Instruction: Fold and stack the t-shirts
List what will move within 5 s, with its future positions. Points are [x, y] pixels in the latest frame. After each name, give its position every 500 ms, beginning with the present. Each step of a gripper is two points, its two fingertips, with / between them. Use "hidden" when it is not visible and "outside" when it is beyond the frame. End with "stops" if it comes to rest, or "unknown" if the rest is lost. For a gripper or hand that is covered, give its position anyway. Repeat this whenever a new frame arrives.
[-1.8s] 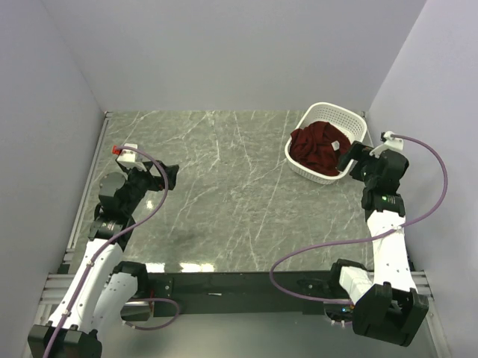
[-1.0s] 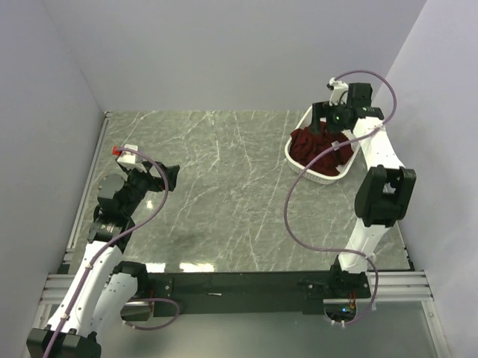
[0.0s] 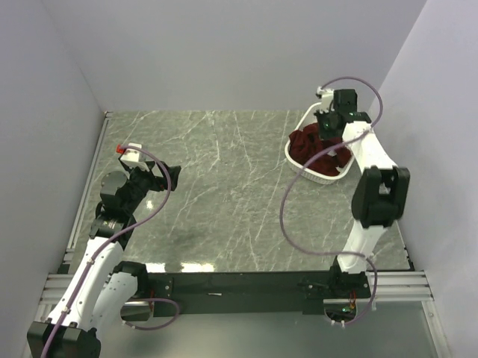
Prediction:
dark red t-shirt: [319, 148] [304, 144] [288, 154] [275, 173] [262, 193] [258, 199] stops
white perforated basket: [326, 142] [326, 142] [326, 142] [326, 142] [326, 142] [326, 142] [326, 142] [326, 142] [337, 142] [354, 139] [359, 134]
robot's left gripper: [155, 162]/[179, 166] [155, 161]/[179, 166] [155, 162]/[179, 166] [155, 161]/[179, 166] [158, 162]/[182, 167] [162, 162]/[185, 168] [165, 163]/[188, 170] stops
robot's right gripper: [318, 134]/[318, 134] [325, 57]/[325, 57] [294, 96]/[294, 96] [272, 135]/[273, 134] [282, 143]/[302, 126] [282, 141]/[301, 140] [283, 133]/[300, 136] [288, 141]/[294, 142] [304, 149]/[306, 149] [328, 155]/[330, 155] [331, 145]/[332, 145]

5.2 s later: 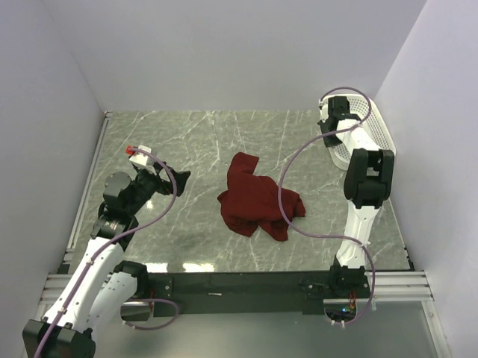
dark red t-shirt: [258, 199] [258, 199] [258, 199] [258, 199] [258, 199] [253, 200] [246, 202] [242, 203] [239, 176] [232, 179] [238, 196]
robot's left gripper: [166, 163]/[189, 171] [199, 175]/[216, 192] [252, 203]/[252, 230] [287, 198]/[283, 215] [283, 208]/[282, 214] [272, 179]/[272, 179] [241, 170]/[241, 170] [236, 168]/[236, 168] [206, 146]/[206, 146] [185, 110]/[185, 110] [239, 130]/[240, 132]
robot's right gripper: [330, 146]/[334, 145] [320, 135]/[342, 129] [300, 189]/[314, 170] [315, 184]/[330, 168] [315, 187]/[329, 172] [313, 191]/[325, 175] [285, 210]/[289, 188] [258, 208]/[260, 200] [280, 131]/[280, 131] [303, 145]/[303, 145] [262, 159]/[262, 159]

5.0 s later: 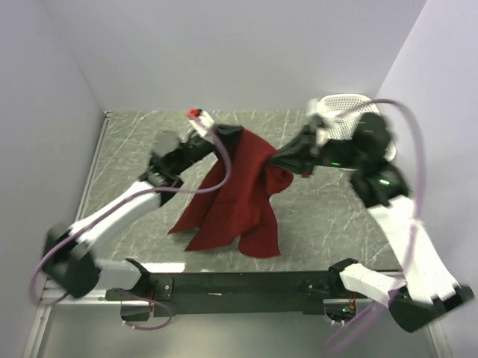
dark red t-shirt: [238, 196] [241, 198] [241, 198] [241, 198] [241, 198] [251, 181] [247, 184] [246, 183] [246, 183] [248, 183] [260, 185]
robot's left gripper: [240, 126]/[241, 127] [204, 117]/[226, 127] [169, 159]/[194, 172] [149, 172]/[177, 181] [148, 172]/[176, 181] [150, 173]/[177, 182] [171, 178]/[195, 189] [189, 205]/[203, 195] [190, 222]/[200, 206] [202, 219]/[215, 210] [235, 224]/[251, 228]
robot's right gripper: [264, 158]/[264, 158] [290, 166]/[305, 163] [267, 225]/[263, 203] [249, 228]/[246, 214] [243, 214]/[243, 214] [285, 107]/[287, 107] [274, 151]/[288, 137] [263, 237]/[266, 217] [264, 235]/[265, 225] [294, 230]/[294, 230] [344, 218]/[351, 209]

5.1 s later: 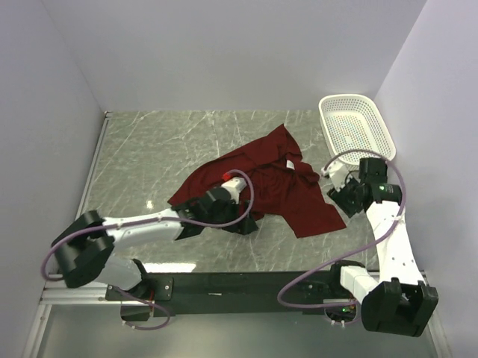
dark red t-shirt: [263, 185] [263, 185] [263, 185] [261, 184] [255, 185] [253, 185] [251, 186] [246, 189] stops
robot's left gripper: [241, 223]/[257, 227] [221, 224]/[238, 226] [213, 211]/[226, 213] [201, 195]/[201, 195] [167, 151]/[186, 147] [171, 215]/[184, 207] [175, 212]/[177, 211] [163, 229]/[178, 214] [161, 223]/[182, 207] [162, 190]/[181, 175] [161, 195]/[179, 180]
robot's right gripper: [342, 209]/[351, 200] [311, 209]/[319, 201] [308, 207]/[316, 199] [308, 206]/[316, 199] [308, 207]/[315, 199] [307, 207]/[315, 199] [307, 207]/[315, 199] [307, 206]/[315, 197] [301, 206]/[308, 197] [257, 166]/[264, 157] [245, 163]/[251, 156]

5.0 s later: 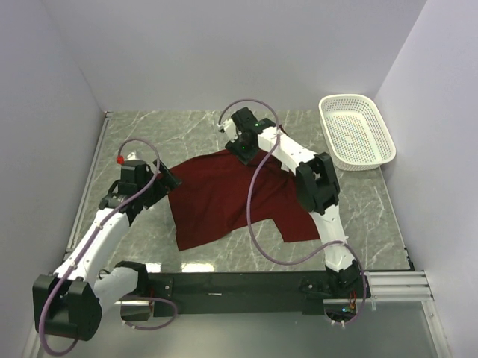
dark red t-shirt: [244, 191] [244, 191] [244, 187] [243, 187] [243, 187] [243, 187] [241, 193] [241, 196] [244, 199] [262, 206] [270, 209]
robot's left gripper: [161, 195]/[179, 181] [158, 196]/[177, 182] [157, 199]/[177, 185] [160, 199]/[179, 185] [168, 214]/[184, 202] [177, 221]/[177, 221] [182, 249]/[187, 245] [170, 231]/[191, 216] [158, 192]/[180, 178] [163, 189]/[182, 176] [166, 192]/[185, 181]
robot's right gripper: [244, 163]/[251, 156] [253, 160]/[253, 160] [244, 109]/[251, 103] [239, 131]/[250, 118] [287, 187]/[297, 176] [298, 202]/[308, 190] [300, 205]/[310, 192] [311, 213]/[321, 204] [321, 214]/[321, 214] [365, 248]/[375, 240] [315, 201]/[324, 188]

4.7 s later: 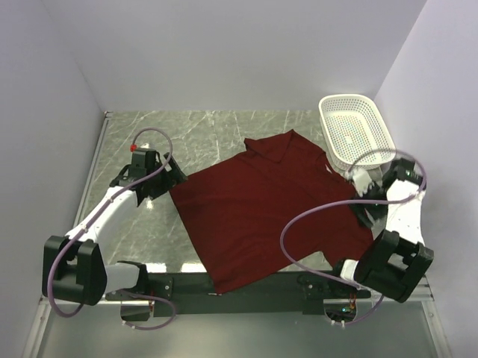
dark red t-shirt: [270, 209] [270, 209] [264, 209] [247, 205] [231, 199] stops
robot's left gripper: [167, 190]/[186, 178] [167, 193]/[184, 183] [171, 189]/[171, 189] [144, 179]/[144, 179] [142, 153]/[142, 153] [126, 144]/[138, 135] [130, 152]/[142, 142] [130, 152]/[143, 142] [132, 155]/[144, 145] [133, 155]/[145, 146] [137, 158]/[148, 149]
robot's right gripper: [359, 226]/[373, 213] [298, 184]/[306, 174] [293, 188]/[301, 180] [292, 187]/[301, 178] [279, 164]/[287, 153] [254, 151]/[260, 138] [252, 160]/[257, 148] [250, 156]/[255, 145] [249, 152]/[253, 144] [250, 148]/[250, 148] [254, 126]/[254, 126]

